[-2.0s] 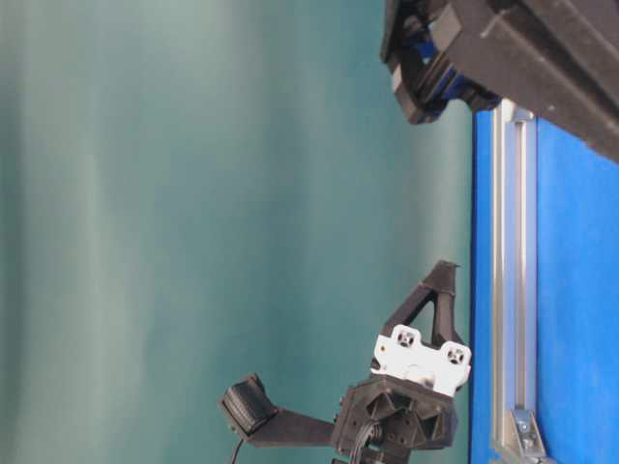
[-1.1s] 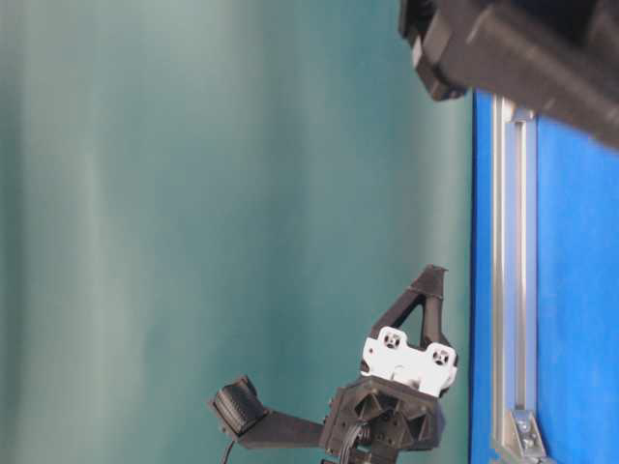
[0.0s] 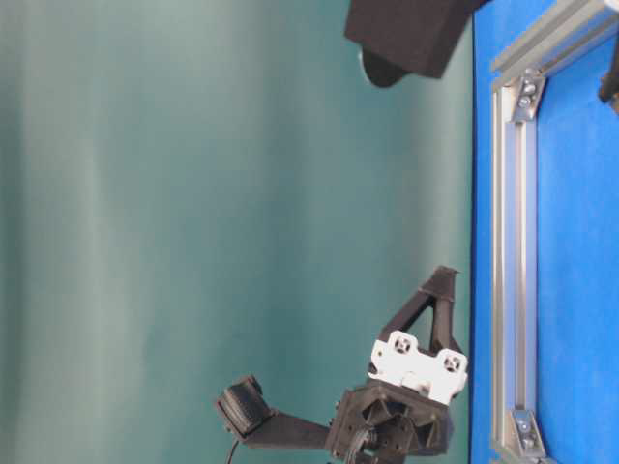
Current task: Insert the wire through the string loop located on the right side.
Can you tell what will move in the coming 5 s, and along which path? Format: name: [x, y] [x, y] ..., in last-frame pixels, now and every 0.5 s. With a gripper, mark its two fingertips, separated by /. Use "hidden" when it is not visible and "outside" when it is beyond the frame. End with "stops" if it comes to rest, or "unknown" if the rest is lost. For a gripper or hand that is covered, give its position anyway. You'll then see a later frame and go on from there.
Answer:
left gripper: [451, 269]/[446, 269] [457, 275]/[452, 275] [457, 275]/[452, 275] [458, 274]/[453, 274] [458, 274]/[454, 274] [459, 273]/[455, 273] [459, 273]/[455, 273] [460, 273]/[455, 273] [461, 273]/[456, 273] [464, 274]/[460, 274] [468, 275]/[463, 275]

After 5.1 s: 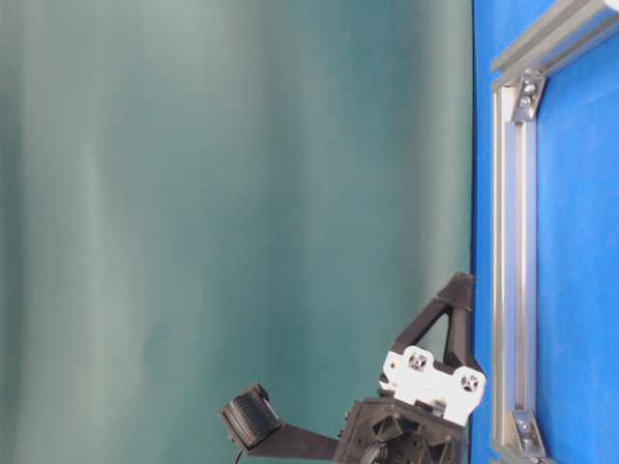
left gripper: [469, 276]/[464, 276] [469, 276]/[464, 276] [469, 276]/[464, 276] [469, 276]/[464, 276] [469, 276]/[464, 276] [469, 276]/[464, 276] [469, 276]/[464, 276] [478, 275]/[472, 275] [521, 271]/[513, 273] [563, 268]/[554, 271] [593, 231]/[581, 235]

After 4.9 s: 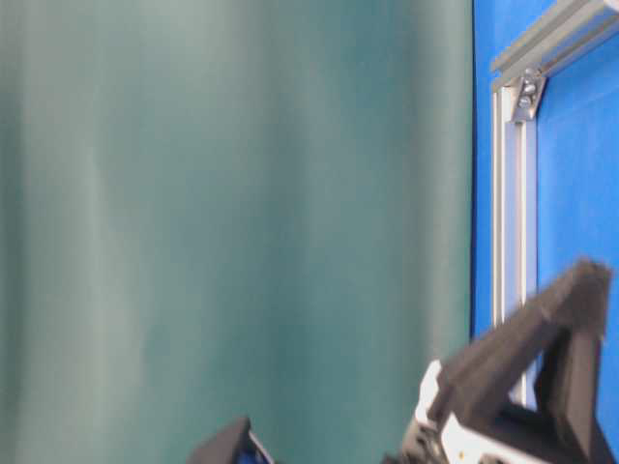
left gripper: [598, 265]/[586, 269] [575, 94]/[563, 100] [568, 70]/[549, 77] [592, 26]/[556, 63] [617, 63]/[617, 79] [617, 58]/[617, 75] [617, 59]/[617, 76] [617, 77]/[617, 94] [617, 77]/[617, 94] [617, 77]/[617, 94] outside

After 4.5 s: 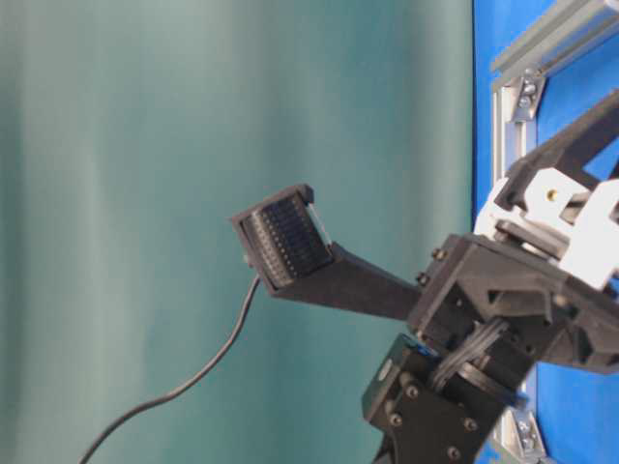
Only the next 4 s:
white string loop: [613, 4] [613, 5] [613, 7] [611, 14] [610, 17] [610, 17] [613, 5] stops
right gripper: outside outside [605, 2]/[600, 5] [601, 7]/[595, 13] [600, 11]/[593, 17] [600, 11]/[593, 17] [535, 25]/[527, 35] [476, 22]/[466, 32] [463, 21]/[454, 31]

